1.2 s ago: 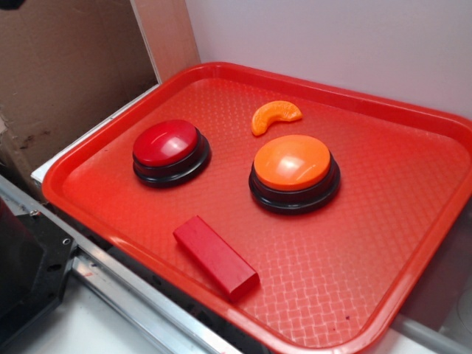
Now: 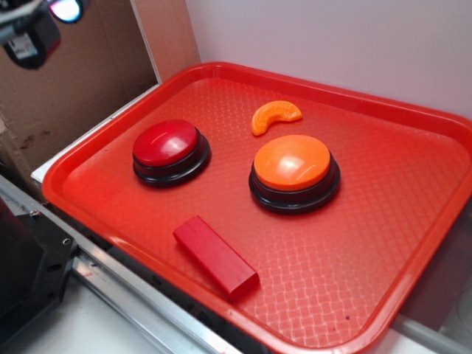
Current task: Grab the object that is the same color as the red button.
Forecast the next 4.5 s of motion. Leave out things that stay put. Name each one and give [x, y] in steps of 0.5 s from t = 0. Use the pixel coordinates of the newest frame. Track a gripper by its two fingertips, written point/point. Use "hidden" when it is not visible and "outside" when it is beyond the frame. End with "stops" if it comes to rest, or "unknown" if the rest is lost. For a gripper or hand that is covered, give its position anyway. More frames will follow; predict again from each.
red rectangular block: [216, 257] [216, 257] [216, 257] [219, 256] [224, 253] [229, 251] [227, 233] [216, 193] [206, 152] [197, 120]
orange button with black base: [294, 174] [294, 174] [294, 174] [298, 172] [303, 168] [309, 164] [313, 161] stops
robot's right gripper: [88, 23]/[60, 58] [168, 104]/[115, 152] [224, 174]/[168, 213] [234, 223]/[180, 259] [236, 224]/[186, 259] [243, 214]/[197, 251] [247, 207]/[209, 240] [244, 212]/[213, 239] [195, 174]/[180, 205] [138, 82]/[150, 103]

